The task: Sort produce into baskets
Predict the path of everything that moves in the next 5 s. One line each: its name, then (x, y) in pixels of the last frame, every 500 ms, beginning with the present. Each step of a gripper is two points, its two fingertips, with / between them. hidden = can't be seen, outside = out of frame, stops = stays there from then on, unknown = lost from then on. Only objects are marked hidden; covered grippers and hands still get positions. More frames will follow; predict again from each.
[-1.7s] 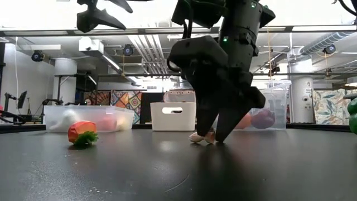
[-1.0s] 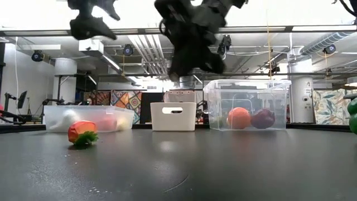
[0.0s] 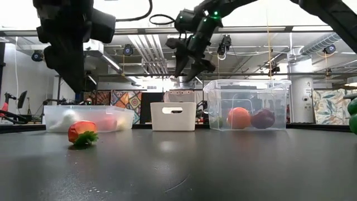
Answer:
red strawberry with green leaves: (83, 133) (83, 133) (83, 133) (88, 131) (104, 100) (122, 34) hidden (145, 8) (194, 39) (207, 66) (217, 94)
robot's left gripper: (77, 90)/(78, 79) (90, 110)/(94, 96) (86, 122)/(75, 117) (82, 142)/(75, 142) (93, 123)/(93, 122) outside outside (145, 14)/(145, 12) (196, 42)/(197, 40) (210, 70)/(210, 69) (224, 75)/(226, 73)
robot's right gripper: (178, 76)/(186, 81) (190, 36)/(199, 44) (195, 8)/(204, 18) (195, 7)/(204, 17) (199, 2)/(208, 12) outside outside outside outside/(234, 4) stops

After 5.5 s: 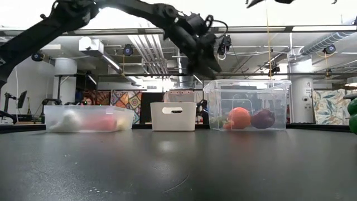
green bell pepper: (355, 116) (355, 116) (355, 116) (307, 80) (253, 40) hidden hidden hidden hidden hidden hidden
robot's left gripper: (215, 76)/(220, 70) (189, 46)/(191, 38) (163, 12)/outside outside outside outside outside outside outside outside outside
robot's right gripper: outside/(245, 8) (306, 34)/(323, 43) outside outside (333, 89)/(342, 100) outside outside outside outside outside outside

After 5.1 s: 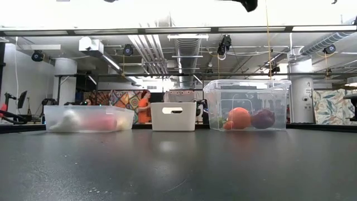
green bell pepper: hidden (181, 13) (210, 42) (195, 65) (107, 79) (94, 104) (92, 112) stops
robot's left gripper: outside (171, 18)/(178, 1) (201, 45)/(209, 34) (189, 64)/(196, 56) (104, 73)/(108, 72) (89, 101)/(94, 102) (102, 82)/(109, 80) (115, 32)/(125, 22) (111, 28)/(122, 18) (115, 31)/(125, 20) (123, 22)/(132, 8)
robot's right gripper: outside outside/(229, 14) outside/(232, 10) outside/(235, 13) outside/(235, 13) outside/(236, 14) (288, 2)/(315, 30) outside outside outside (296, 24)/(320, 44)

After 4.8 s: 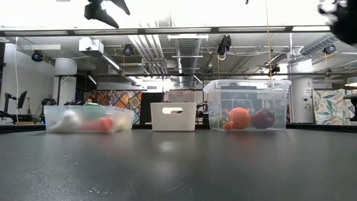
red apple: hidden (229, 22) (240, 71) (241, 88) (246, 110) stops
robot's left gripper: (119, 27)/(129, 16) (124, 14)/outside (121, 9)/outside (115, 15)/outside (116, 13)/outside outside outside (93, 0)/outside (96, 41)/(89, 22) (99, 78)/(97, 65) (99, 87)/(98, 75)
robot's right gripper: outside (224, 12)/(238, 28) (233, 65)/(245, 67) (234, 85)/(246, 86) (230, 76)/(244, 78) (221, 10)/(228, 29) outside/(239, 16) outside/(256, 11) (282, 12)/(264, 35) (280, 61)/(266, 76) (290, 86)/(276, 99)

